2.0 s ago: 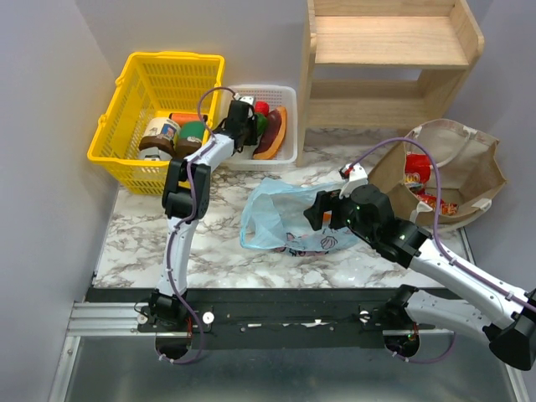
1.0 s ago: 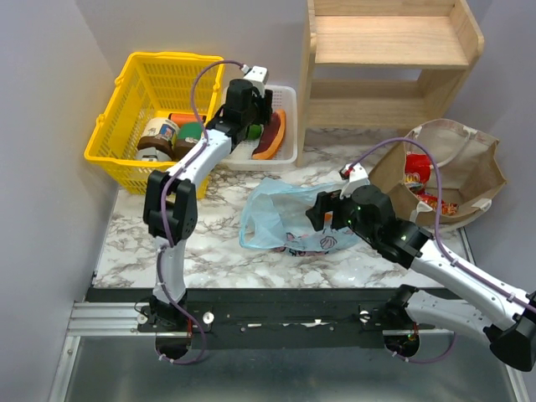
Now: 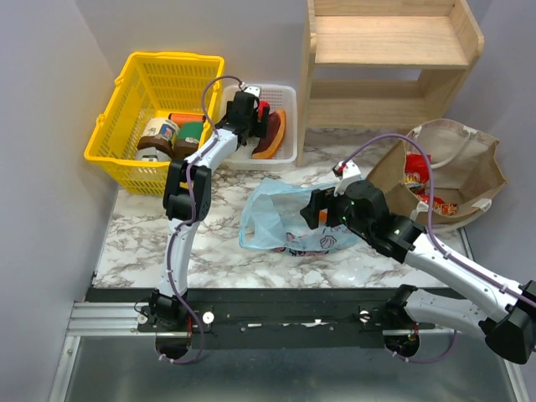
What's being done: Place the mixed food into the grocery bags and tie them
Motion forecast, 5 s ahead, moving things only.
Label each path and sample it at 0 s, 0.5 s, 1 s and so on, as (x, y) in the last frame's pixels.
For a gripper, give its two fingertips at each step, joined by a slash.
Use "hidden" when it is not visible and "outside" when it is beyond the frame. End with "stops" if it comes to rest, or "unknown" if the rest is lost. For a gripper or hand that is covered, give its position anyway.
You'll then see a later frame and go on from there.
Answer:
robot's left gripper: (237, 125)/(259, 128) (238, 111)/(261, 116) (239, 118)/(261, 124) (239, 121)/(262, 124) (239, 124)/(261, 126) (241, 126)/(259, 128) (245, 134)/(261, 136) (246, 129)/(268, 133) (236, 134)/(259, 136) (238, 136)/(256, 138) (245, 143)/(261, 146)

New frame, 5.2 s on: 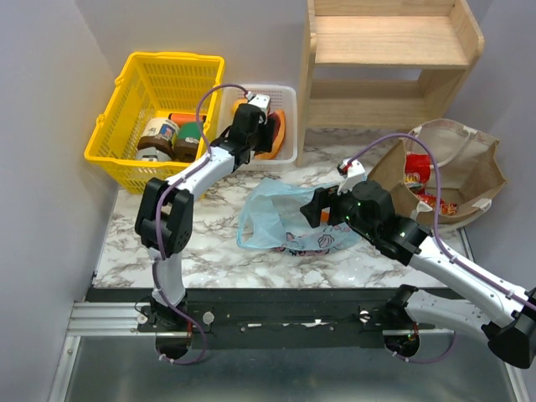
green bell pepper: hidden hidden (294, 204) (299, 224) stops
robot's left gripper: (251, 136)/(269, 139) (267, 144)/(286, 152) (287, 204)/(301, 215) (287, 200)/(306, 216) (247, 112)/(274, 113) (249, 122)/(271, 121) (249, 121)/(270, 116) (252, 117)/(268, 107) (256, 125)/(268, 112) (255, 126)/(263, 109) (258, 116)/(259, 112)
robot's right gripper: (302, 207)/(327, 199) (309, 201)/(336, 193) (310, 195)/(337, 186) (311, 198)/(338, 189) (311, 200)/(338, 192) (309, 201)/(336, 193) (303, 197)/(329, 188) (304, 194)/(330, 186) (310, 187)/(337, 180) (313, 185)/(341, 177) (316, 182)/(345, 174)

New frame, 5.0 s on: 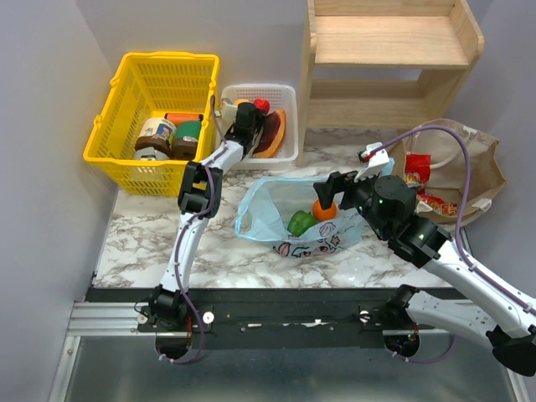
yellow peach: (242, 109) (239, 116) (237, 124) (235, 127) hidden hidden hidden hidden hidden (280, 163) (288, 199)
red apple: (261, 107) (258, 115) (255, 122) (254, 126) (254, 126) (254, 126) (256, 126) (260, 122) hidden (239, 127) (244, 129)
white plastic basket: (257, 126) (257, 133) (257, 140) stops
maroon and orange food slice: (271, 133) (270, 140) (269, 147) stops
robot's left gripper: (258, 116)/(259, 112) (258, 122)/(258, 121) (262, 136)/(264, 134) (265, 135)/(280, 127) (235, 111)/(255, 106) (227, 124)/(250, 121) (227, 129)/(244, 127) (232, 125)/(248, 124) (237, 111)/(255, 112) (269, 162)/(284, 174) (284, 202)/(301, 219)
robot's right gripper: (316, 182)/(345, 174) (316, 183)/(345, 175) (317, 183)/(346, 175) (318, 185)/(347, 177) (318, 185)/(347, 177) (316, 186)/(344, 178) (316, 186)/(345, 178) (319, 185)/(347, 177) (319, 182)/(348, 172) (323, 185)/(354, 174) (327, 183)/(357, 174)

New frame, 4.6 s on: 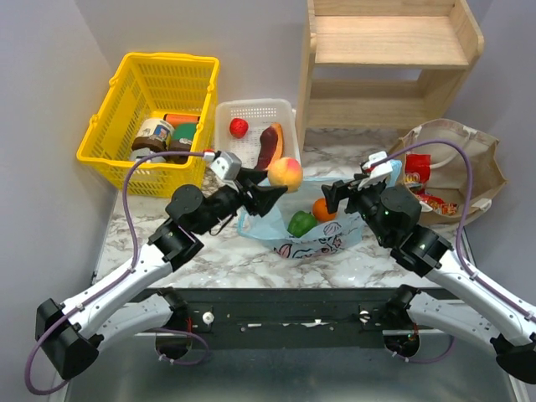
light blue plastic bag: (308, 215) (309, 217) (309, 219) (307, 220) (307, 220) (307, 220) (307, 220) (307, 224) (306, 229) stops
yellow peach: (286, 174) (288, 205) (288, 221) (283, 213) (280, 209) (280, 209) hidden hidden hidden (286, 214) (286, 214)
red apple: (239, 127) (245, 129) (249, 131) hidden hidden hidden hidden (292, 219) (291, 243) stops
robot's left gripper: (273, 173)/(287, 186) (284, 200)/(303, 219) (239, 117)/(267, 120) (243, 121)/(267, 124) (239, 128)/(259, 130) (242, 135)/(256, 137) (269, 150)/(285, 159) (290, 203)/(306, 217) (258, 170)/(283, 188) (225, 250)/(248, 255) (228, 265)/(251, 267)
robot's right gripper: (324, 184)/(355, 174) (328, 184)/(358, 174) (326, 186)/(356, 176) (319, 191)/(347, 181) (317, 191)/(346, 183) (319, 191)/(347, 183) (323, 189)/(352, 181) (325, 187)/(354, 179) (326, 179)/(356, 165) (367, 190)/(401, 180) (363, 218)/(393, 207)

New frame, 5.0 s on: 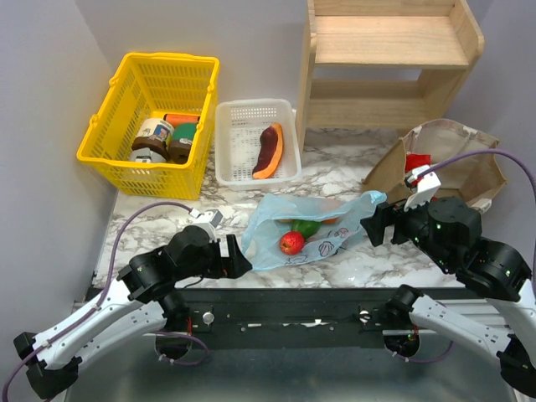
light blue plastic bag: (307, 229) (308, 224) (307, 204) (303, 209) (299, 214) (297, 216) (295, 216) (294, 214) (293, 214) (294, 214) (300, 214)
green bell pepper: (306, 225) (306, 223) (295, 218) hidden hidden hidden hidden hidden hidden hidden hidden
robot's left gripper: (228, 265)/(251, 267) (251, 257)/(254, 257) (234, 167)/(234, 167) (236, 170)/(236, 170) (234, 153)/(234, 153) (209, 148)/(230, 160) (192, 145)/(216, 165) (191, 147)/(214, 167) (192, 148)/(215, 168) (196, 150)/(218, 172) (206, 154)/(224, 179)
robot's right gripper: (362, 218)/(393, 207) (367, 202)/(371, 200) (392, 145)/(393, 145) (345, 168)/(360, 162) (372, 144)/(411, 126) (261, 170)/(274, 136) (236, 176)/(236, 138) (226, 185)/(224, 152) (223, 174)/(224, 142) (224, 168)/(225, 144) (230, 154)/(230, 154)

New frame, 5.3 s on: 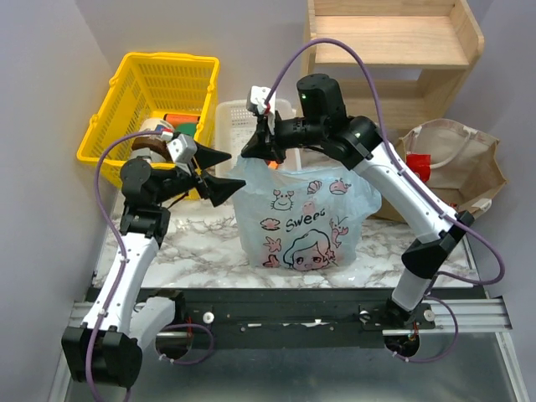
robot's left gripper: (231, 155)/(244, 179) (265, 153)/(277, 178) (277, 162)/(287, 179) (286, 172)/(286, 172) (279, 163)/(279, 163) (268, 169)/(268, 169) (268, 170)/(268, 170) stops
robot's right gripper: (241, 154)/(241, 154) (245, 165)/(245, 165) (246, 158)/(246, 158) (253, 155)/(256, 148) (339, 141)/(364, 120) (360, 158)/(386, 142) (346, 167)/(366, 151) (336, 181)/(349, 167) (341, 171)/(358, 159) (328, 176)/(339, 165) (335, 170)/(335, 170)

